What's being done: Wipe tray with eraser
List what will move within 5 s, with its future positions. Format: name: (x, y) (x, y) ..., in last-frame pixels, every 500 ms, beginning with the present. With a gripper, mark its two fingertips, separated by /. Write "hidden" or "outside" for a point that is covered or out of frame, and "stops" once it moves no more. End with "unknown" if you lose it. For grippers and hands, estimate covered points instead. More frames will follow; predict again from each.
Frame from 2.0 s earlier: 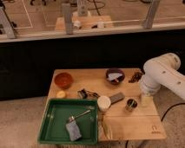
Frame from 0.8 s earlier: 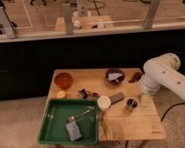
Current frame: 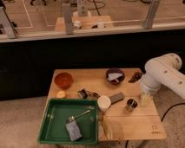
gray eraser: (116, 98) (116, 98) (116, 98) (116, 98) (116, 98) (116, 98) (116, 98) (115, 95) (111, 91) (105, 87) (100, 84)
robot's right gripper: (142, 106)/(137, 86) (130, 102)/(125, 82) (120, 104)/(114, 85) (120, 104)/(113, 85) (120, 106)/(112, 89) (119, 106)/(111, 90) (117, 103)/(110, 89) (115, 99)/(112, 92) (112, 91)/(112, 90) (101, 84)/(100, 83) (100, 84)/(99, 83)

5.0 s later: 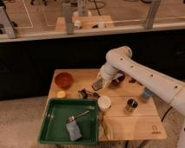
gray eraser: (100, 84) (91, 90) (81, 96) (72, 102) (67, 108) (63, 112) (58, 114) (57, 117) (58, 117) (62, 116) (67, 114)
robot's right gripper: (100, 84)/(99, 83) (98, 85)/(97, 84) (83, 89)/(82, 89) (73, 100)/(72, 99) (66, 108)/(65, 107) (65, 109)/(64, 108) (59, 112)/(58, 112) (57, 115)/(56, 114) (56, 117)/(55, 117) (59, 119)/(57, 118) (67, 114)/(66, 114)

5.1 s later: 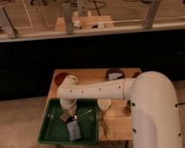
gray eraser: (67, 114) (58, 112) (55, 117) (53, 123) (61, 119) (60, 115) (55, 115) (53, 123) (59, 124) (61, 118) (56, 117)
robot's right gripper: (67, 113)/(66, 112) (59, 110)/(58, 109) (52, 114)/(51, 113) (54, 121)/(52, 120) (63, 119)/(62, 118) (61, 112)/(60, 111) (54, 113)/(53, 112) (52, 121)/(51, 120) (59, 122)/(58, 122) (62, 116)/(61, 115) (55, 114)/(54, 114)

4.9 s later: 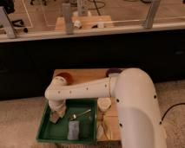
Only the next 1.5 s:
gray eraser: (57, 115) (52, 122) (56, 124) (61, 121)
robot's right gripper: (56, 114)/(55, 113) (51, 119)/(50, 118) (55, 124)/(54, 123) (62, 120)/(61, 119)

